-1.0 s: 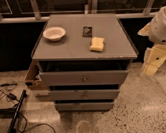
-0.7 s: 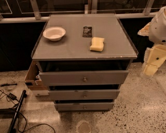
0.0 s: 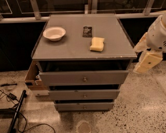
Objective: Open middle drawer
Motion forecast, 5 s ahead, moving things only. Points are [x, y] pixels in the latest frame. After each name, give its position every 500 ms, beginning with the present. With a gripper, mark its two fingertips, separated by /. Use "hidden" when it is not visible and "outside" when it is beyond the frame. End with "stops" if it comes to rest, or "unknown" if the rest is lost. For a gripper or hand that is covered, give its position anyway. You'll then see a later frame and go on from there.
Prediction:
robot gripper with yellow fingers: [134, 50]/[136, 72] [123, 75]/[124, 82] [117, 83]/[118, 85] [117, 86]/[117, 88] [115, 96]/[115, 97] [111, 99]/[112, 100] [108, 102]/[108, 103] [103, 104]/[103, 106] [98, 106]/[98, 108] [98, 102]/[97, 109] [101, 97]/[98, 112]

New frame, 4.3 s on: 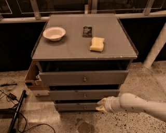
robot gripper with yellow fingers: [97, 103]/[96, 109] [100, 98]/[98, 111] [103, 93]/[100, 114] [105, 89]/[100, 115] [104, 88]/[99, 112] [102, 86]/[97, 110] [100, 86]/[96, 108] [100, 86]/[95, 106] [100, 87]/[96, 107] [101, 87]/[97, 108] [102, 88]/[99, 110]

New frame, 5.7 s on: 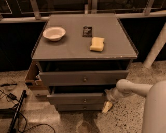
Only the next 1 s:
grey middle drawer with metal knob: [84, 95] [84, 97] [84, 99]
robot gripper with yellow fingers: [105, 90]/[103, 113] [107, 93]/[107, 116] [110, 98]/[112, 121]

